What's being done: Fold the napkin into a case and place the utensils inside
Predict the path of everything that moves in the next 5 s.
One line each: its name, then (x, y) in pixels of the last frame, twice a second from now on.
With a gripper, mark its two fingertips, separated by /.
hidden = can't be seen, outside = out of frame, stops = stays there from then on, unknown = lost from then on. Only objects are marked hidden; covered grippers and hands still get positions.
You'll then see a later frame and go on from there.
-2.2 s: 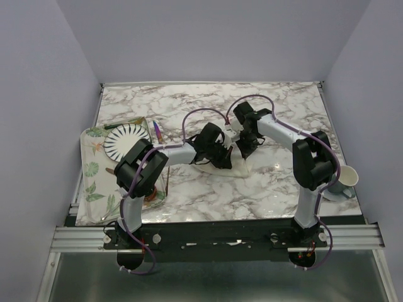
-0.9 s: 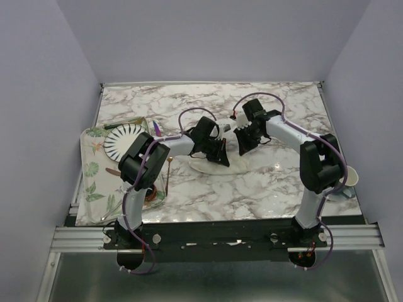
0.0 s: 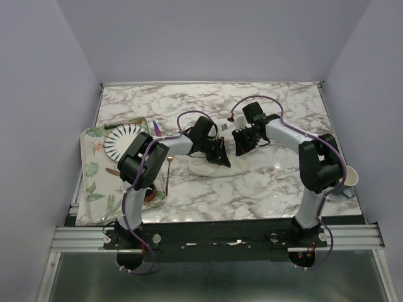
robot's left gripper: (230, 165)/(230, 165) (229, 164)/(229, 164) (229, 163)/(229, 163) (226, 156)/(228, 155) (231, 172)/(232, 173) (236, 170)/(236, 170) (235, 165)/(235, 165) (234, 164)/(234, 164) (234, 163)/(234, 163) (234, 162)/(234, 162) (236, 160)/(236, 160)

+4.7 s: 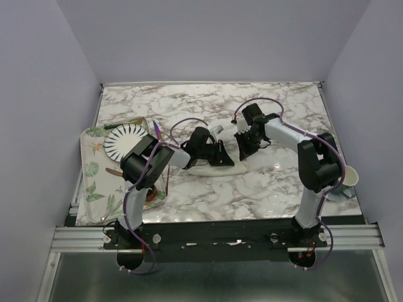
robot's left gripper: (234, 163)/(234, 163) (237, 159)/(237, 159) (237, 160)/(237, 160) (232, 153)/(234, 152) (209, 153)/(213, 160) (211, 166)/(214, 173) (211, 164)/(213, 171) (212, 164)/(214, 171) (213, 166)/(214, 171) (214, 168)/(214, 171) (216, 166)/(216, 166)
robot's right gripper: (241, 159)/(241, 159) (240, 159)/(240, 159) (239, 159)/(239, 159) (240, 164)/(240, 164) (239, 164)/(239, 164) (236, 160)/(238, 159) (225, 145)/(230, 143) (219, 152)/(224, 151) (217, 154)/(220, 153) (217, 157)/(219, 157) (216, 165)/(216, 165)

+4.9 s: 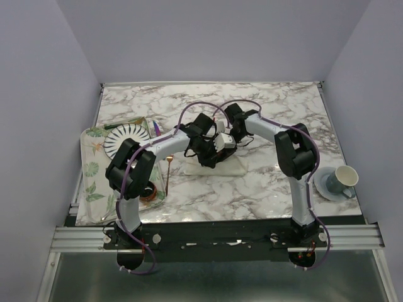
white cloth napkin: (215, 165) (215, 165) (215, 165) (215, 166) (214, 169) (213, 171) (212, 173) (211, 176) (212, 177) (215, 174) (216, 174)
robot's left gripper: (215, 167)/(215, 167) (215, 167)/(215, 167) (215, 167)/(215, 167) (215, 168)/(215, 168) (215, 168)/(215, 168) (215, 169)/(215, 169) (213, 171)/(213, 171) (213, 179)/(213, 179) (213, 179)/(213, 179) (215, 176)/(215, 176) (218, 174)/(218, 174)
robot's right gripper: (216, 163)/(216, 163) (214, 157)/(215, 156) (217, 154)/(221, 151) (220, 155)/(221, 154) (219, 161)/(219, 161) (217, 166)/(217, 166) (215, 169)/(215, 169) (212, 172)/(212, 172) (212, 172)/(212, 171) (221, 149)/(225, 148) (243, 149)/(248, 148)

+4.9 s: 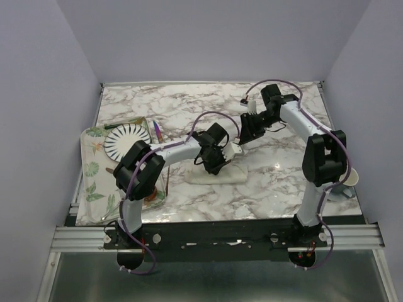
robot's right gripper: (238, 144)/(242, 143) (244, 158)/(249, 154) (238, 172)/(244, 164) (234, 170)/(239, 164) (234, 165)/(236, 162) (238, 166)/(244, 159) (234, 172)/(241, 164) (235, 167)/(239, 163) (237, 168)/(243, 162) (232, 167)/(233, 166) (222, 168)/(223, 168)

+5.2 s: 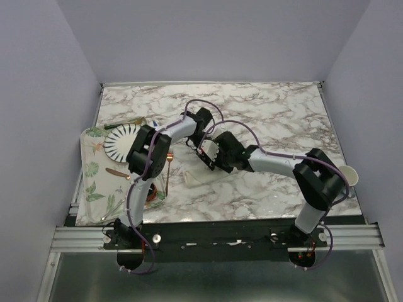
white cloth napkin: (212, 172) (210, 169) (210, 169) (208, 168) (208, 164) (209, 163) (210, 162) (210, 162) stops
robot's left gripper: (212, 168)/(213, 169) (193, 144)/(197, 144) (198, 158)/(198, 158) (208, 161)/(208, 161) (211, 157)/(211, 157) (211, 157)/(211, 157) (212, 156)/(212, 156) (217, 154)/(217, 154) (224, 164)/(224, 164) (225, 163)/(225, 163) (229, 162)/(229, 162)
robot's right gripper: (221, 166)/(222, 165) (222, 166)/(222, 166) (219, 168)/(219, 168) (216, 167)/(216, 167) (221, 162)/(226, 158) (230, 162)/(235, 156) (232, 161)/(233, 159) (230, 163)/(231, 162) (231, 166)/(235, 163) (234, 159)/(235, 158) (234, 159)/(234, 159)

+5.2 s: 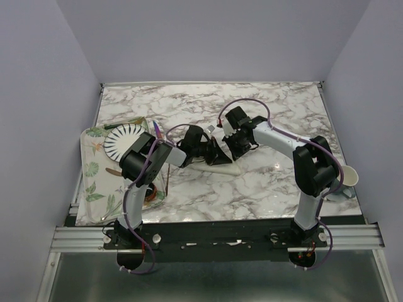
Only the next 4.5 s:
white cloth napkin: (213, 164) (214, 163) (216, 163) (217, 162) (218, 160) (217, 157) (218, 157) (219, 157) (219, 164) (219, 177)
robot's left gripper: (232, 160)/(232, 160) (235, 160)/(235, 160) (231, 157)/(231, 157) (230, 162)/(230, 162) (225, 158)/(226, 158) (194, 137)/(197, 137) (184, 143)/(188, 148) (183, 150)/(185, 156) (191, 160)/(191, 167) (203, 173)/(202, 181)
robot's right gripper: (234, 159)/(234, 159) (233, 160)/(233, 160) (240, 162)/(240, 162) (238, 163)/(238, 163) (238, 165)/(238, 165) (238, 165)/(238, 165) (230, 153)/(234, 148) (219, 147)/(224, 144) (216, 152)/(216, 152) (212, 168)/(212, 168)

